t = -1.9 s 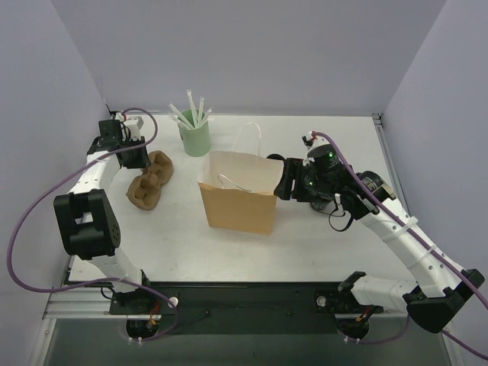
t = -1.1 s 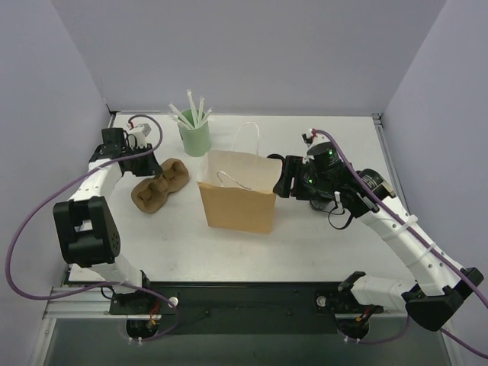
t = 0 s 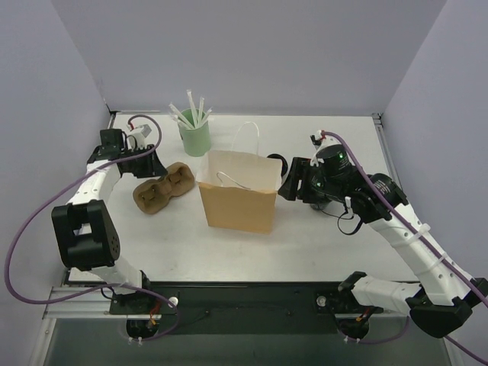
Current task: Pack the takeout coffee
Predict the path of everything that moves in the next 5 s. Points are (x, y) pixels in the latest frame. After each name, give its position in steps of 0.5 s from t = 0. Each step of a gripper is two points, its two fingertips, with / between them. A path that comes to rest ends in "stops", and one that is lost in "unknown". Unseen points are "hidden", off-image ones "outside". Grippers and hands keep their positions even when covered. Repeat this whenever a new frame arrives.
brown pulp cup carrier: (164, 188) (165, 188) (166, 188) (167, 188) (167, 188) (168, 188) (162, 189) (153, 183) (149, 163) (172, 139) (185, 146)
brown pulp cup carrier: (164, 189) (165, 189) (166, 189) (167, 189) (167, 189) (168, 189) (162, 193) (156, 196) stops
robot's left gripper: (161, 173)/(168, 173) (163, 175)/(170, 174) (165, 174)/(172, 174) (167, 175)/(174, 176) (171, 179)/(177, 180) (170, 178)/(171, 178) (142, 171)/(142, 171) (141, 173)/(141, 173) (132, 153)/(132, 153) (160, 129)/(160, 129) (179, 133)/(179, 133)
robot's right gripper: (280, 193)/(293, 194) (280, 193)/(294, 194) (280, 193)/(294, 194) (280, 193)/(294, 194) (280, 193)/(294, 195) (280, 194)/(294, 195) (280, 194)/(294, 196) (279, 195)/(293, 196) (281, 182)/(295, 184) (256, 125)/(272, 121) (198, 153)/(211, 133)

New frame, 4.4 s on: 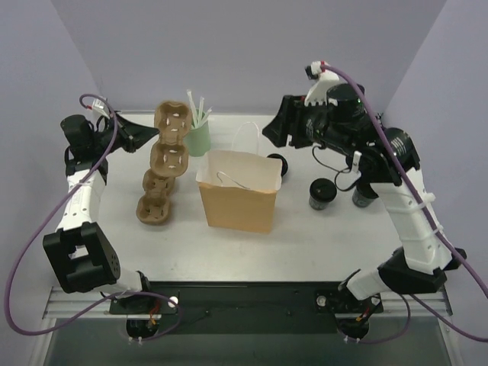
brown pulp cup carrier: (171, 139) (184, 145) (194, 147) (198, 142) (202, 137) (206, 136) (228, 133) (246, 142) (248, 156) (245, 167) (245, 175)
robot's left gripper: (158, 130)/(158, 130) (178, 133)/(178, 133) (184, 130)/(184, 130) (189, 124)/(189, 124) (190, 124)/(190, 124) (194, 122)/(194, 120) (181, 112)/(181, 99) (165, 159)/(180, 143) (158, 186)/(176, 173) stops
robot's right gripper: (263, 133)/(278, 130) (202, 149)/(216, 130) (188, 154)/(199, 130) (194, 152)/(203, 128) (199, 147)/(205, 132) (202, 144)/(206, 133) (213, 138)/(221, 129) (246, 142)/(257, 141) (241, 161)/(251, 162) (242, 171)/(252, 173) (241, 176)/(250, 178)

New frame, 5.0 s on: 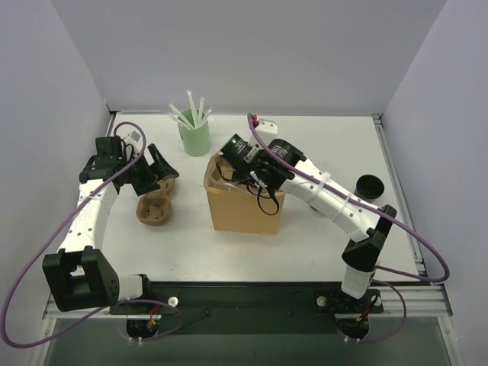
brown pulp cup carrier: (245, 175) (245, 179) (246, 183) (246, 187) (247, 190) (249, 191) (250, 191) (251, 191) (251, 191) (251, 191) (252, 194)
robot's left gripper: (160, 187)/(178, 174) (157, 189)/(176, 176) (155, 195)/(175, 183) (154, 197)/(175, 185) (154, 197)/(175, 185) (156, 200)/(176, 188) (155, 200)/(176, 189) (157, 200)/(176, 186) (169, 194)/(182, 180) (192, 169)/(206, 164) (208, 174)/(215, 174)
robot's right gripper: (242, 176)/(250, 177) (243, 181)/(252, 182) (244, 188)/(254, 189) (244, 193)/(257, 193) (245, 193)/(255, 193) (245, 196)/(255, 196) (242, 199)/(260, 198) (243, 195)/(262, 194) (249, 182)/(268, 182) (243, 176)/(257, 176) (243, 185)/(250, 182)

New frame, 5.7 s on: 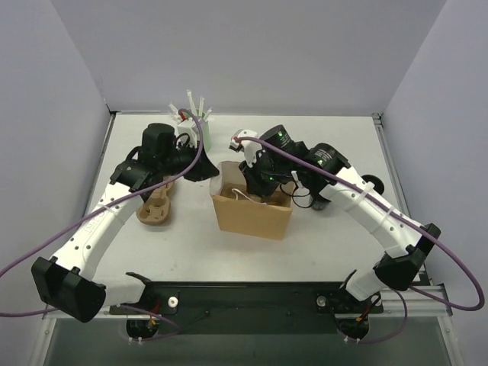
brown pulp cup carrier: (253, 199) hidden hidden hidden hidden hidden hidden hidden (249, 210) (248, 205) (245, 206)
brown paper bag with white handles: (252, 200) (246, 197) (243, 195) (243, 194) (244, 193) (245, 197) (248, 201) (248, 201) (249, 198) (245, 212) (241, 209)
robot's left gripper: (218, 171)/(218, 171) (217, 171)/(217, 171) (192, 171)/(209, 172) (175, 167)/(199, 161) (199, 180)/(210, 177) (214, 177)/(214, 177) (202, 180)/(213, 179) (208, 176)/(208, 176) (209, 179)/(209, 179) (209, 187)/(209, 187) (206, 193)/(206, 193)
robot's right gripper: (247, 192)/(247, 191) (247, 182)/(247, 182) (245, 169)/(249, 166) (265, 165)/(293, 156) (284, 171)/(311, 170) (284, 173)/(301, 174) (284, 178)/(298, 178) (285, 179)/(290, 179) (301, 163)/(317, 165) (312, 176)/(328, 179) (301, 168)/(312, 169)

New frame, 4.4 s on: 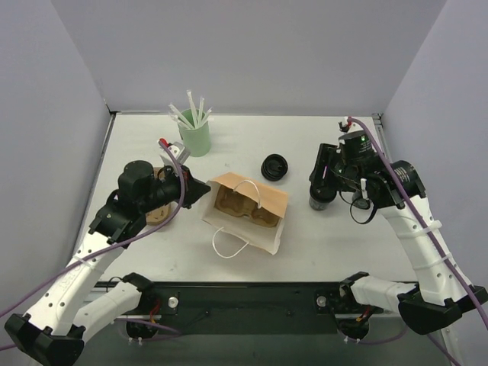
brown pulp cup carrier: (249, 204) (245, 206) hidden hidden hidden hidden hidden (230, 217) (228, 217) (225, 215) (233, 218)
brown paper bag with white handles: (246, 213) (244, 210) (233, 205) (225, 201) (223, 201) (223, 201) (222, 202) (229, 207) (227, 209) (223, 209) (232, 213)
robot's left gripper: (210, 186)/(210, 186) (207, 192)/(207, 192) (197, 192)/(199, 192) (182, 172)/(197, 175) (227, 127)/(236, 143) (250, 145)/(251, 161) (257, 163)/(257, 164) (235, 157)/(235, 157) (194, 166)/(202, 166) (186, 174)/(198, 176) (194, 178)/(194, 178)
robot's right gripper: (312, 178)/(327, 180) (311, 173)/(324, 175) (289, 165)/(303, 166) (290, 165)/(305, 167) (297, 175)/(312, 177) (311, 187)/(327, 188) (314, 188)/(332, 189) (313, 186)/(331, 188) (311, 180)/(329, 183) (317, 169)/(340, 176) (321, 170)/(343, 175)

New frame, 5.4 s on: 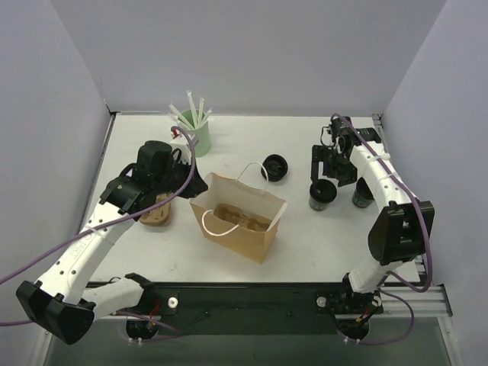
brown paper bag with white handles: (239, 217) (241, 218) (240, 217) (239, 215) (235, 216) (235, 217) (237, 214) (238, 212) (243, 217) (249, 213) (251, 211)
black lidded coffee cup: (323, 194) (323, 194) (323, 194) (323, 194) (315, 161) (263, 171) (240, 183) (237, 198) hidden hidden hidden
robot's left gripper: (207, 186)/(207, 186) (208, 188)/(208, 188) (207, 187)/(207, 187) (198, 185)/(208, 187) (195, 179)/(203, 181) (204, 180)/(204, 180) (206, 179)/(206, 179) (208, 176)/(208, 176) (209, 193)/(209, 193) (211, 193)/(211, 193) (212, 197)/(212, 197)
robot's right gripper: (314, 181)/(337, 184) (313, 187)/(335, 188) (313, 188)/(332, 187) (313, 188)/(332, 187) (308, 160)/(329, 157) (269, 175)/(288, 159) (237, 192)/(255, 170) (237, 215)/(253, 194) (245, 227)/(257, 206) (248, 226)/(257, 205) (252, 220)/(262, 201)

